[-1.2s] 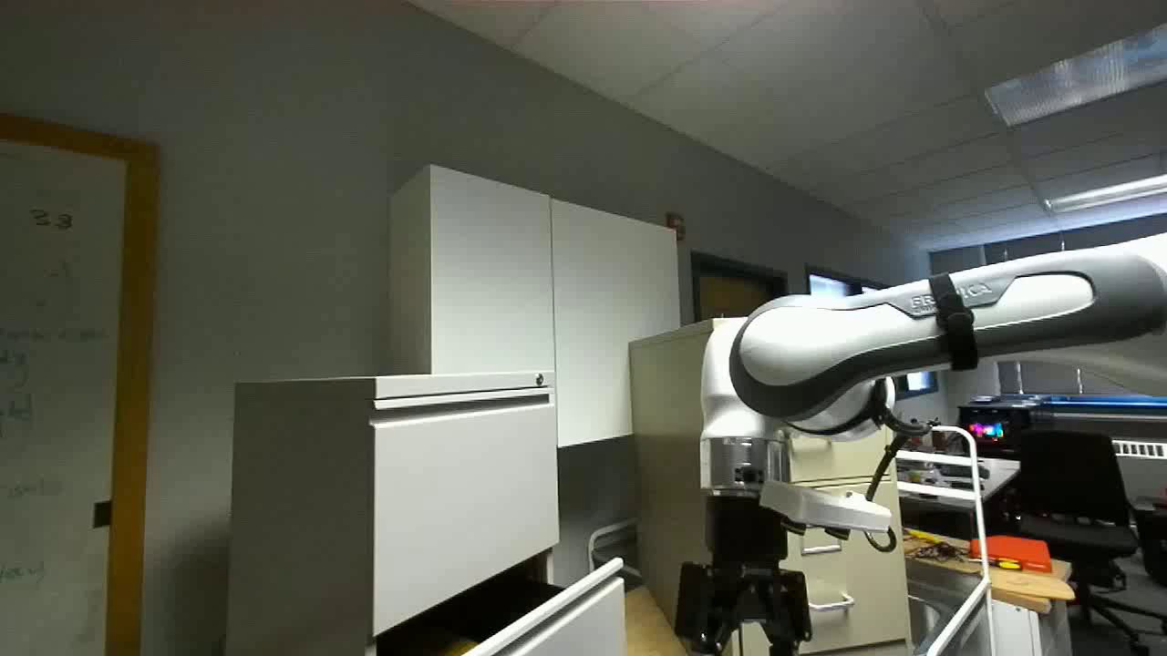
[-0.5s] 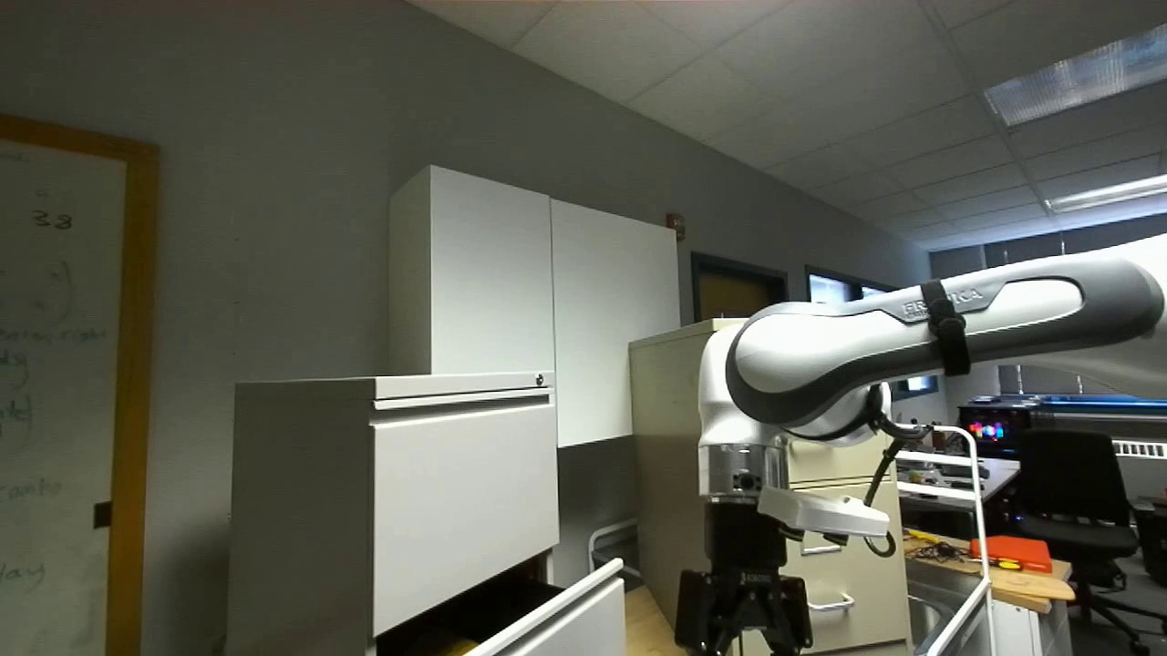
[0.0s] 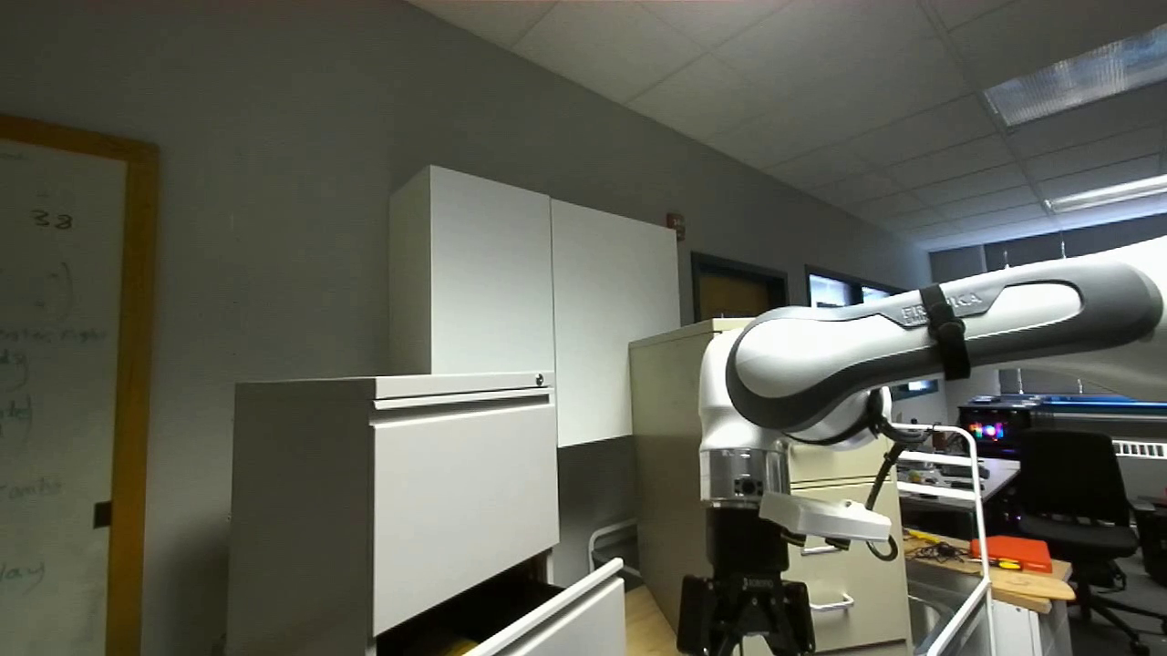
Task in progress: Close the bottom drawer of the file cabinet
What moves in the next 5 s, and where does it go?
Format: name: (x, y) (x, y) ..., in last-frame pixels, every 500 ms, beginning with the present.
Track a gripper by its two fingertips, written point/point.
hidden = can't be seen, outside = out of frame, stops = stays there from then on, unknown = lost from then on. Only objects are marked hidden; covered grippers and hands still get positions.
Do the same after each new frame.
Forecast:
gripper: outside outside outside (746, 610)/(683, 603) (683, 593)/(633, 586) (641, 596)/(626, 594) (621, 610)/(621, 610) (596, 597)/(595, 597) (582, 594)/(581, 594) (567, 584)/(567, 584) (549, 537)/(549, 537)

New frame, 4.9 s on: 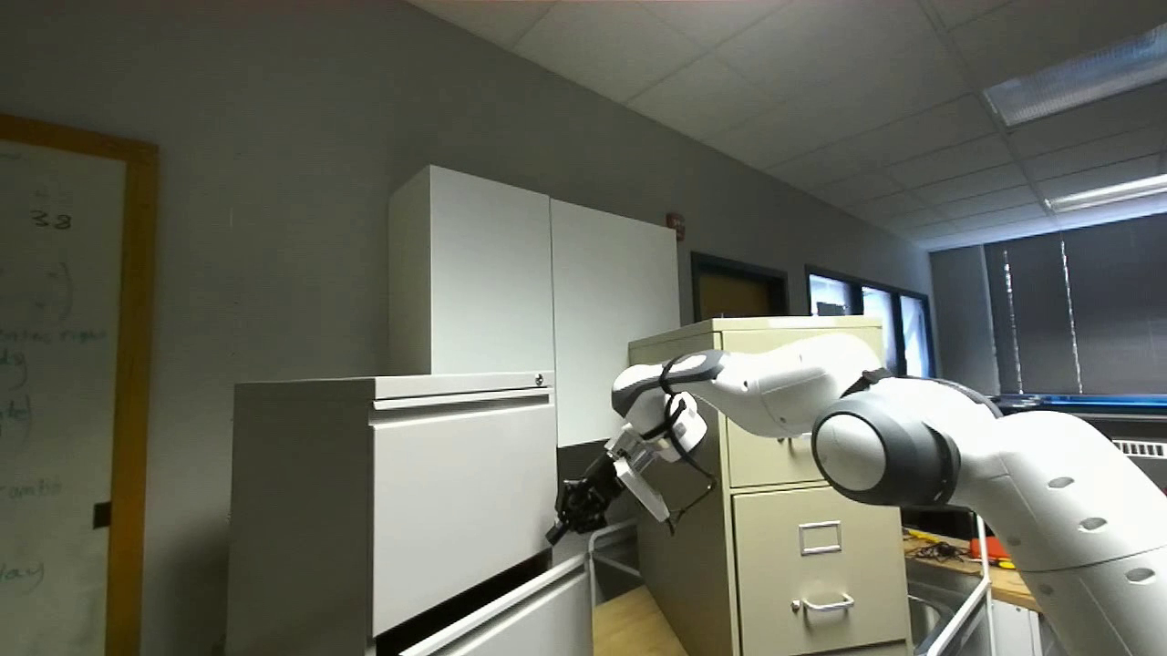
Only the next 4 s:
gripper: (550, 544)/(550, 544) (564, 531)/(564, 531) (583, 542)/(583, 541) (600, 621)/(600, 621) (582, 653)/(582, 653) outside outside (503, 625)/(502, 625) (500, 619)/(500, 619)

